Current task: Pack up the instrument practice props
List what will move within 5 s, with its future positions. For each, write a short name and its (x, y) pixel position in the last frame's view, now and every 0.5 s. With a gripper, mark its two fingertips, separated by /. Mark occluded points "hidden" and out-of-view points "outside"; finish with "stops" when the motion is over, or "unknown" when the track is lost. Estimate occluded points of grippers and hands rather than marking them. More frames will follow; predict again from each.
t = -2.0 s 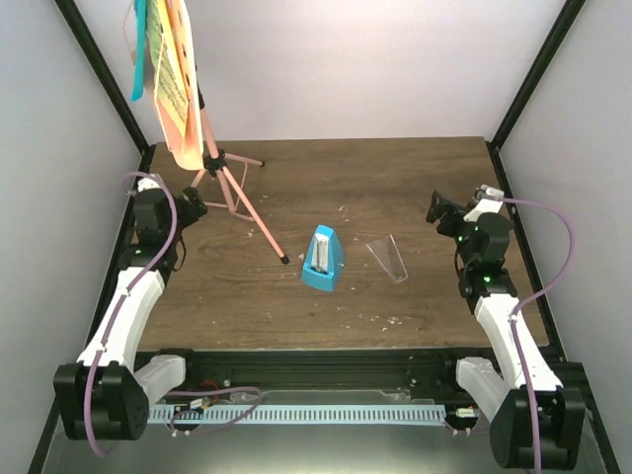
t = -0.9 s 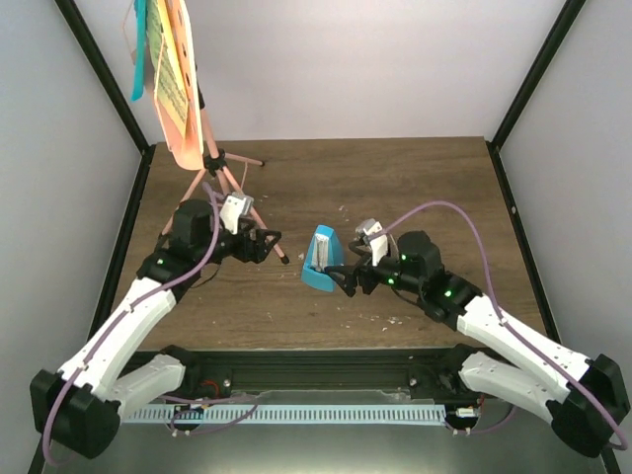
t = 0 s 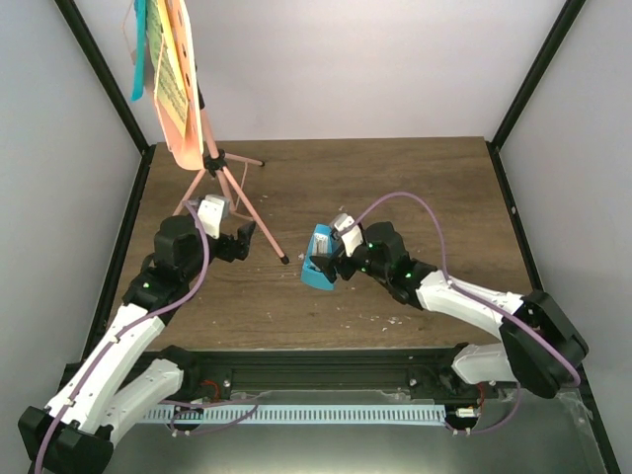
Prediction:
robot's right gripper: (311, 258)/(335, 232) (316, 247)/(340, 223) (319, 248)/(337, 227) stops

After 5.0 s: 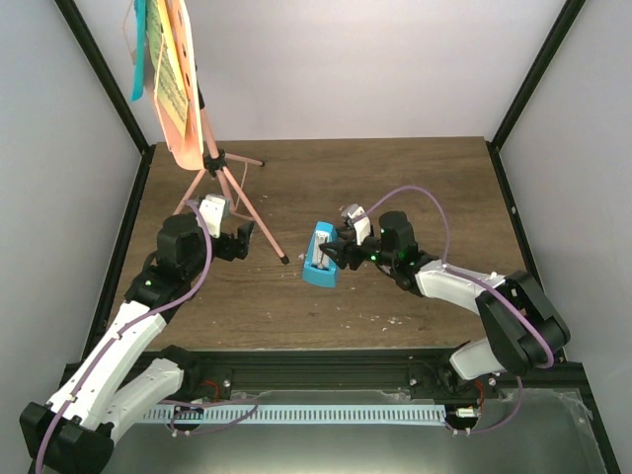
robot's left gripper: (217, 212)/(253, 223) (217, 212)/(253, 223) (222, 212)/(257, 225) (237, 216)/(268, 229) (290, 225)/(318, 240) (301, 223)/(328, 244) (306, 225)/(329, 246) (308, 228)/(328, 247) (309, 229)/(327, 246) stops
robot's right gripper: (321, 246)/(335, 232) (318, 249)/(337, 230) (322, 247)/(343, 225) (359, 235)/(390, 226) (372, 241)/(403, 239) (371, 244)/(401, 243) stops

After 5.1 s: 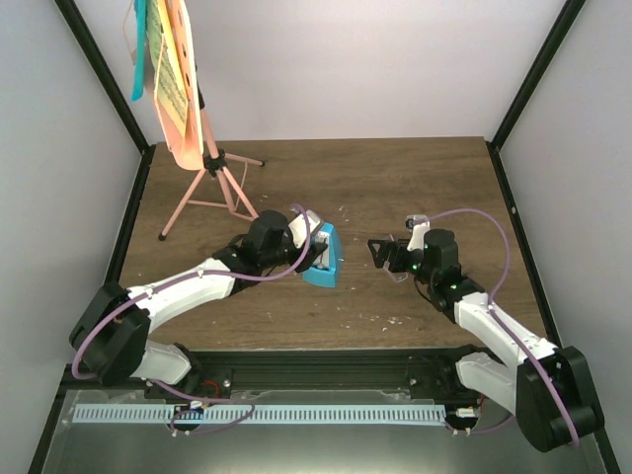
blue metronome: (322, 256) (322, 256) (322, 256) (323, 256) (323, 256) (323, 256) (323, 256) (323, 256) (326, 256) (331, 258) (336, 259)
robot's left gripper: (313, 233)/(326, 246) (313, 233)/(325, 245) (313, 234)/(325, 245) (313, 234)/(324, 244) (301, 226)/(324, 245) (289, 251)/(309, 257) (297, 257)/(311, 259) (302, 259)/(311, 261) (307, 262)/(315, 263) (317, 265)/(328, 268) (265, 190)/(292, 201)
robot's right gripper: (370, 242)/(398, 242) (370, 242)/(399, 242) (370, 242)/(399, 242) (371, 242)/(400, 242) (372, 242)/(401, 241) (357, 260)/(379, 259) (351, 270)/(369, 271) (350, 272)/(368, 273) (362, 255)/(384, 257) (377, 256)/(405, 263) (393, 256)/(414, 263)

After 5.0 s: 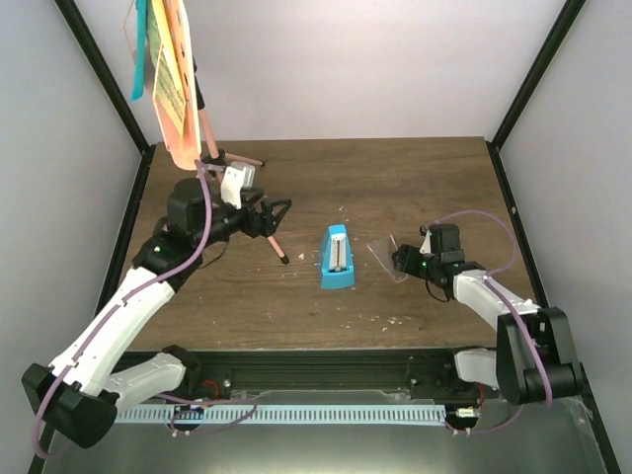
clear plastic metronome cover: (388, 258) (388, 258) (387, 258) (387, 258) (372, 241) (356, 223) (347, 242) (339, 271) (331, 300) (329, 308) (328, 308)
robot's left gripper: (263, 190)/(290, 202) (247, 216)/(277, 226) (244, 215)/(275, 225) (243, 214)/(274, 224) (241, 213)/(272, 223) (242, 211)/(273, 222) (285, 228)/(297, 244) (312, 269)/(315, 279) (314, 285)/(314, 289) (315, 288)/(313, 295) (315, 292)/(313, 297)
robot's right gripper: (394, 256)/(414, 263) (395, 260)/(411, 265) (396, 262)/(406, 266) (397, 262)/(402, 263) (405, 262)/(406, 262) (379, 216)/(379, 215) (340, 297)/(340, 296) (339, 309)/(339, 309) stops

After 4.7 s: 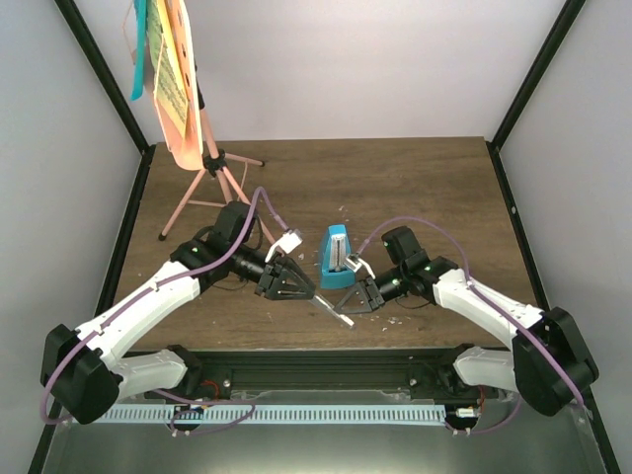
clear plastic metronome cover: (329, 307) (327, 309) (326, 311) (330, 294) (335, 233) (350, 218) (359, 220) (358, 220) (358, 220) (357, 223) (353, 243)
robot's left gripper: (315, 290)/(313, 296) (314, 294)/(313, 296) (313, 296)/(313, 296) (314, 291)/(315, 291) (316, 224)/(316, 224) (325, 216)/(325, 216) (335, 218)/(335, 218) (335, 218)/(335, 218) (335, 219)/(335, 220) (334, 220)/(334, 220) (285, 211)/(302, 215)
robot's right gripper: (335, 311)/(335, 311) (334, 310)/(334, 310) (333, 308)/(333, 309) (335, 275)/(350, 272) (372, 216)/(386, 218) (383, 207)/(387, 204) (386, 211)/(384, 210) (382, 208)/(381, 208) (380, 208)/(379, 209) (380, 208)/(379, 208) (378, 228)/(384, 226)

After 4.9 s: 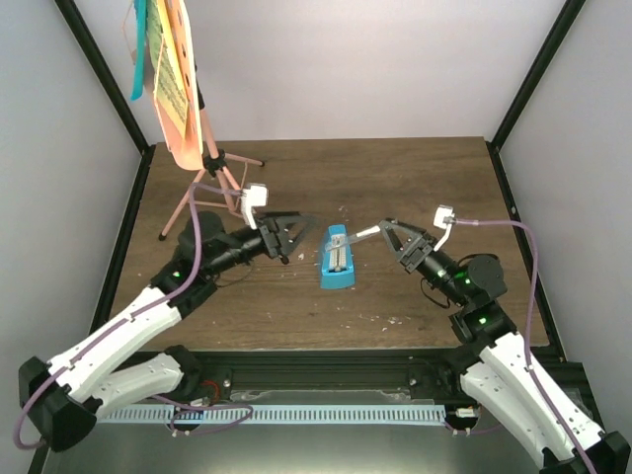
clear plastic metronome cover: (354, 238) (346, 273) (349, 278) (350, 267) (345, 264) (343, 262) (342, 262) (341, 260) (340, 259) stops
robot's left gripper: (300, 214)/(315, 219) (229, 200)/(255, 201) (204, 204)/(237, 208) (199, 202)/(233, 206) stops
robot's right gripper: (380, 222)/(385, 221) (355, 267)/(366, 262) (341, 269)/(357, 262) (344, 254)/(362, 250) (337, 256)/(356, 252) (339, 256)/(357, 253) (336, 255)/(355, 252) (334, 255)/(353, 251) (333, 254)/(352, 251) (332, 252)/(351, 249) (330, 249)/(350, 247)

